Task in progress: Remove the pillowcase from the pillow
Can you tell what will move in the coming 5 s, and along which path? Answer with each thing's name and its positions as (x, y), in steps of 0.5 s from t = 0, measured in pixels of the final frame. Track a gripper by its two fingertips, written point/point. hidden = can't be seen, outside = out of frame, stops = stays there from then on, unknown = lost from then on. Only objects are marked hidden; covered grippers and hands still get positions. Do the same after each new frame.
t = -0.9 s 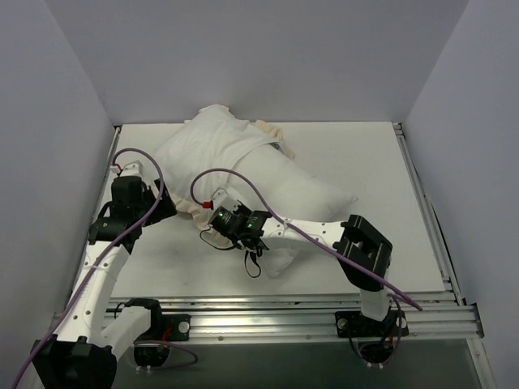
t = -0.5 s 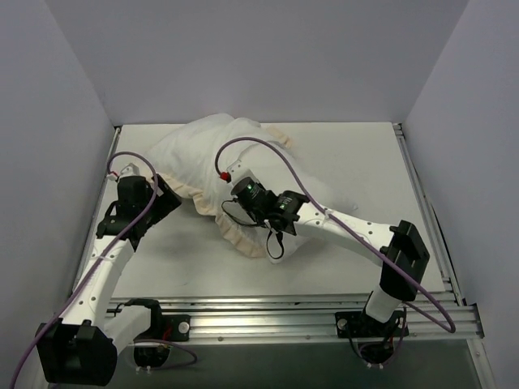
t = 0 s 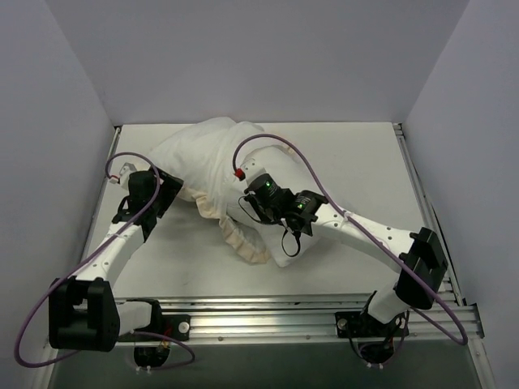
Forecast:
white pillow: (250, 185) (250, 185) (269, 197) (282, 200) (287, 184) (274, 214) (266, 241) (273, 248) (272, 248) (268, 242) (265, 238)
pillowcase with cream ruffles: (211, 172) (211, 173) (217, 190) (219, 194) (217, 172) (211, 188) (202, 198) (192, 192) (190, 193) (197, 196) (202, 199)
robot's left gripper: (168, 199)/(181, 180) (174, 187)/(174, 187) (143, 156)/(143, 156) (146, 148)/(146, 148) (141, 121)/(141, 121) (119, 177)/(136, 157) (208, 154)/(235, 151) (209, 212)/(235, 209) (211, 217)/(233, 210) (205, 209)/(228, 199) (205, 150)/(231, 148)
robot's right gripper: (259, 207)/(262, 205) (261, 207)/(263, 205) (305, 190)/(308, 189) (328, 192)/(332, 190) (336, 170)/(340, 168) (267, 258)/(282, 241) (298, 183)/(321, 180) (272, 213)/(293, 213) (262, 214)/(281, 211) (263, 217)/(264, 216) (269, 201)/(271, 200)

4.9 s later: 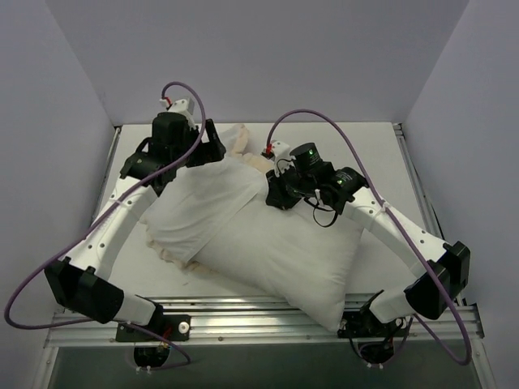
white pillow: (265, 238) (267, 238) (272, 233) (290, 217) (311, 200) (344, 193) (341, 184) (339, 179) (350, 181) (346, 182) (344, 182)
pillowcase with cream ruffles: (203, 199) (200, 199) (202, 196) (205, 194) (198, 197) (164, 169) (150, 187) (153, 194) (158, 195) stops
robot's left gripper: (198, 154)/(224, 149) (227, 165)/(249, 170) (234, 165)/(234, 165) (173, 130)/(173, 130) (155, 159)/(155, 159) (126, 80)/(126, 80) (173, 165)/(173, 165) (202, 222)/(221, 218) (132, 163)/(167, 157) (10, 216)/(54, 198) (27, 227)/(70, 211)
robot's right gripper: (268, 201)/(269, 199) (271, 201)/(272, 200) (271, 200)/(273, 199) (303, 198)/(305, 196) (330, 184)/(333, 182) (345, 151)/(348, 151) (345, 160)/(347, 161) (334, 156)/(359, 165) (383, 126)/(421, 140) (460, 169)/(509, 190) (457, 187)/(504, 207)

